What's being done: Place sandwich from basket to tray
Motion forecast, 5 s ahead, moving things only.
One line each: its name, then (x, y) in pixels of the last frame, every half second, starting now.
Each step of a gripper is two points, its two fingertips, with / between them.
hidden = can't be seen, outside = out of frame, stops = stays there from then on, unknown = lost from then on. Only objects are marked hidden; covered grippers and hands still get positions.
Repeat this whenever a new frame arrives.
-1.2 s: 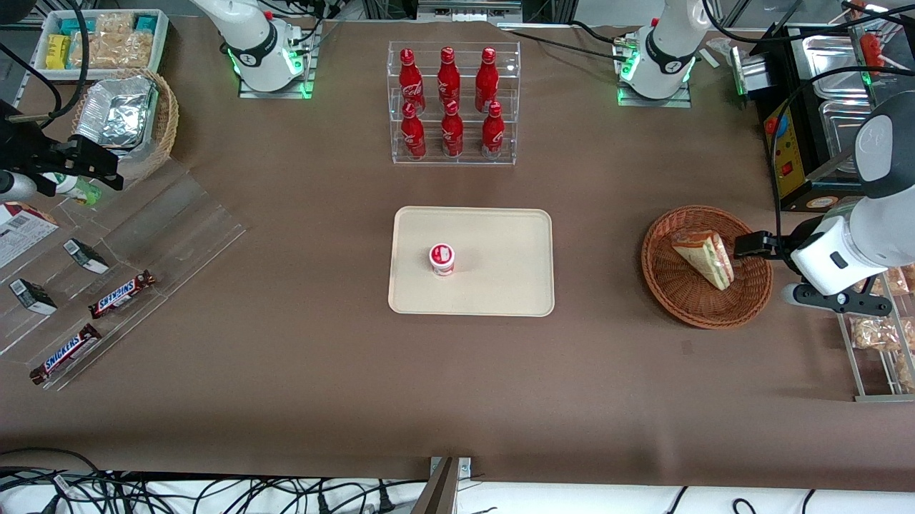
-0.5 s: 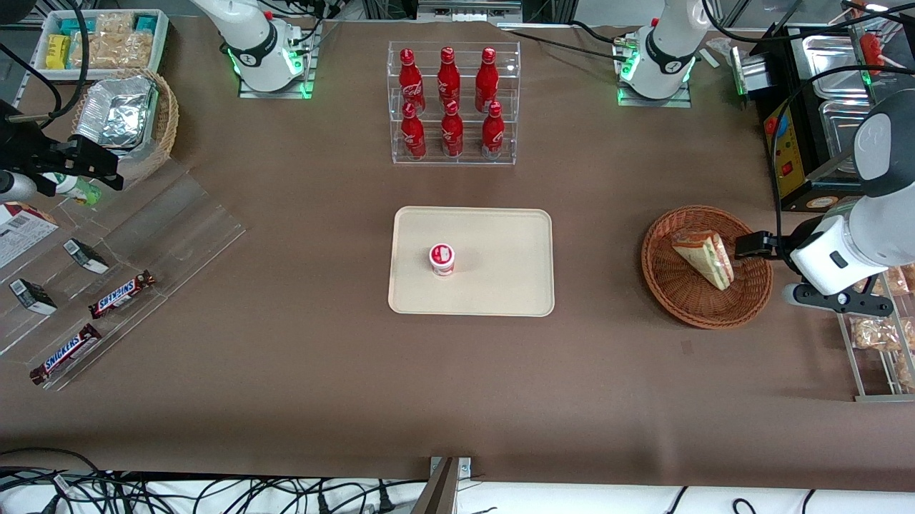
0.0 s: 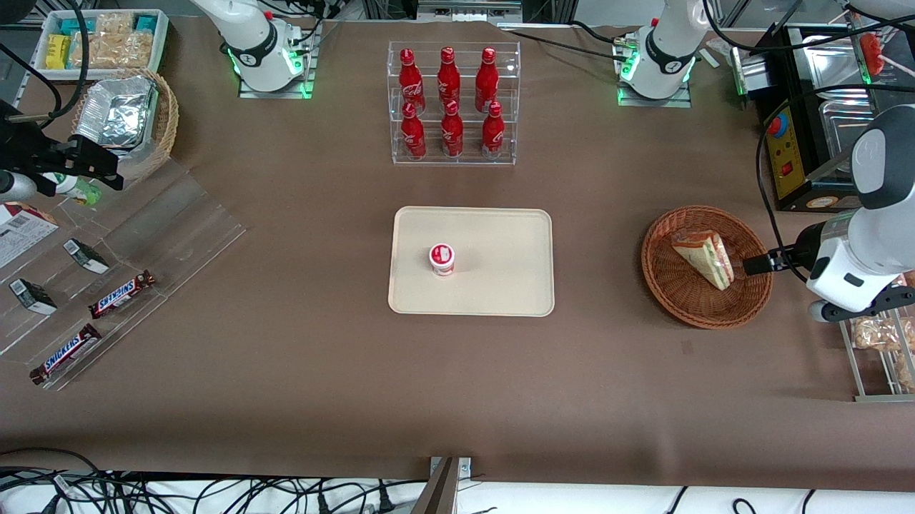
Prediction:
wrapped triangular sandwich: (705, 257) (705, 257) (705, 257) (705, 257) (705, 257) (705, 257) (704, 258) (690, 260) (662, 261) (605, 261) (547, 260)
gripper: (748, 266)/(798, 254) (727, 277)/(765, 253) (714, 267)/(742, 239) (699, 261)/(729, 236) (692, 257)/(722, 234) (695, 255)/(721, 235) (701, 252)/(713, 241) (690, 254)/(704, 244) (652, 242)/(669, 234) (577, 226)/(595, 223) (524, 232)/(541, 231)

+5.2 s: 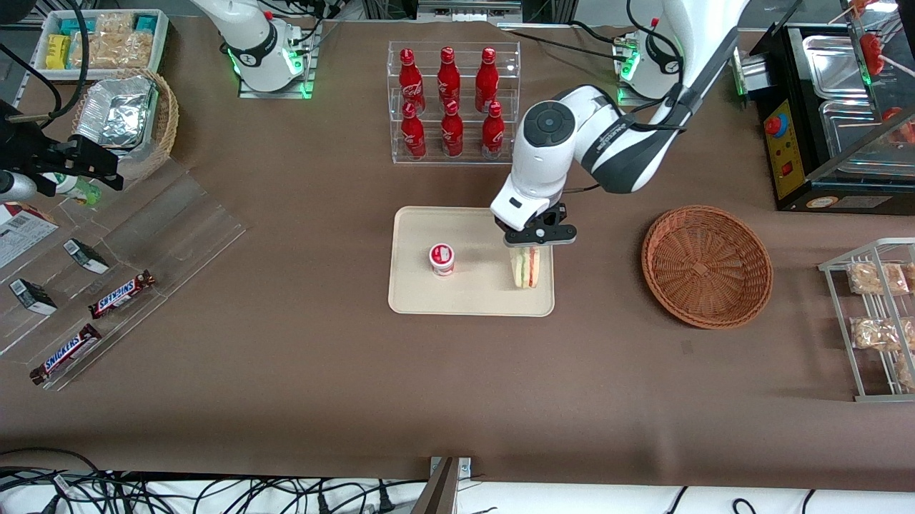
gripper: (517, 235)/(533, 234) (511, 243)/(527, 241) (507, 242)/(523, 240) (503, 239)/(518, 237) (499, 238)/(522, 235) (492, 242)/(530, 236) (499, 246)/(541, 233) (543, 264)/(589, 250) (623, 272)/(673, 267) (694, 283)/(745, 286) (722, 287)/(776, 289)

